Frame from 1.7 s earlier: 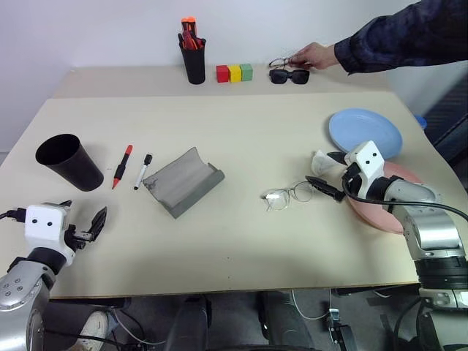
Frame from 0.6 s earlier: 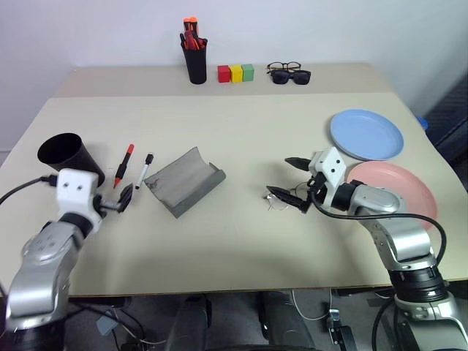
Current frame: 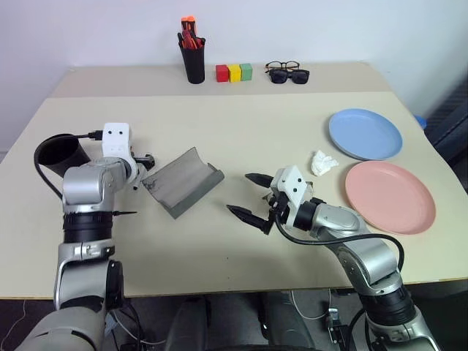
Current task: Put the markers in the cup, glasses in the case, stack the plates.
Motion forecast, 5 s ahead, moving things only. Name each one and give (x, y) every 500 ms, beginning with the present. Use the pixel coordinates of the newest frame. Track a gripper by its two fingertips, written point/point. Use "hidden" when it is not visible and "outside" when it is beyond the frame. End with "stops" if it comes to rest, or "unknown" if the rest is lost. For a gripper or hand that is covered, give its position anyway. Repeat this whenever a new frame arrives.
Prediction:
black and white marker: (143, 172) (89, 118) (44, 83) (37, 116) (62, 161) (62, 161) (62, 161) (62, 161) hidden hidden hidden
red and black marker: hidden hidden (121, 167) (121, 167) (121, 167) (121, 167) (123, 159) (124, 148) hidden (50, 126) (72, 148)
left gripper: (121, 166)/(146, 167) (75, 107)/(90, 107) (37, 69)/(43, 68) (28, 107)/(41, 106) (53, 107)/(92, 105) (101, 139)/(129, 139) (114, 156)/(128, 156) (74, 120)/(81, 119) (15, 97)/(22, 95) (30, 121)/(46, 117) (87, 145)/(115, 149)
right gripper: (226, 205)/(244, 175) (219, 195)/(239, 165) (207, 185)/(227, 153) (177, 176)/(199, 141) (180, 175)/(202, 141) (186, 176)/(207, 144) (189, 176)/(211, 146) (189, 177)/(211, 146) (189, 177)/(210, 146) (189, 177)/(210, 146) (212, 185)/(230, 152)

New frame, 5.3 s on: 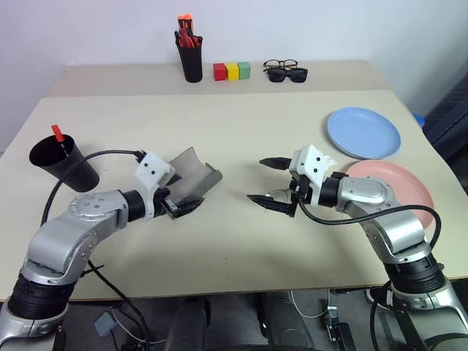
gray glasses case: (183, 183) (193, 181) (209, 182) (208, 188) stops
thin wire-framed glasses: (289, 196) (289, 196) (289, 196) (289, 196) (292, 195) (244, 177) (203, 180) (204, 189) (200, 188) stops
left gripper: (181, 176)/(204, 198) (193, 193)/(202, 201) (203, 192)/(208, 202) (197, 173)/(205, 195) (173, 197)/(184, 216) (156, 195)/(171, 211) (151, 198)/(166, 214) (151, 183)/(165, 195) (159, 166)/(161, 169) (157, 176)/(159, 179) (156, 181)/(159, 184)
right gripper: (246, 195)/(259, 162) (251, 187)/(268, 155) (266, 192)/(280, 159) (295, 201)/(299, 166) (290, 190)/(291, 184) (246, 173)/(248, 170) (211, 181)/(211, 177) (212, 186)/(213, 182) (208, 181)/(209, 178) (218, 184)/(219, 179) (214, 191)/(214, 187)

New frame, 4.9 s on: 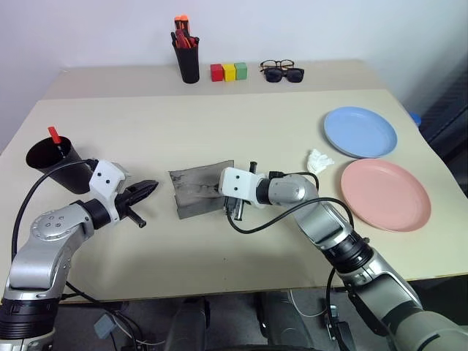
gray glasses case: (208, 188) (208, 188) (208, 188) (208, 188) (208, 188) (210, 189) (211, 191) (214, 195) (213, 201) (213, 205) (213, 205)
thin wire-framed glasses: (200, 189) (200, 192) (200, 190) (200, 190) (200, 190) (205, 190) (211, 190) (216, 191) hidden hidden hidden
left gripper: (156, 181)/(159, 184) (156, 181)/(159, 184) (158, 182)/(160, 184) (150, 176)/(152, 178) (143, 172)/(146, 174) (168, 169)/(170, 172) (193, 166)/(195, 169) (216, 169)/(218, 172) (215, 167)/(217, 170) (217, 166)/(219, 169) (224, 167)/(227, 170)
right gripper: (214, 190)/(214, 186) (212, 193)/(212, 189) (211, 190)/(211, 186) (205, 191)/(205, 188) (203, 192)/(203, 188) (223, 192)/(223, 188) (244, 192)/(244, 188) (261, 191)/(261, 188) (305, 169)/(313, 158) (347, 154)/(360, 137) (353, 158)/(358, 150)

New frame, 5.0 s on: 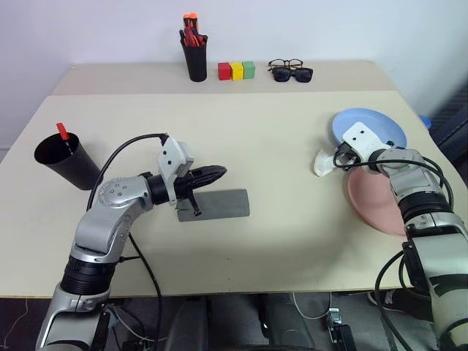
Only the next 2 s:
blue plate: (369, 134) (386, 115) (391, 188) (400, 200) (402, 204)
crumpled white tissue: (322, 163) (322, 163) (322, 163) (327, 160) (388, 158)
left gripper: (224, 167)/(227, 170) (215, 159)/(217, 162) (223, 158)/(225, 161) (213, 162)/(214, 165) (190, 164)/(192, 167)
right gripper: (353, 158)/(358, 150) (363, 150)/(368, 144) (348, 195)/(364, 167) (321, 167)/(330, 158) (383, 170)/(389, 163)

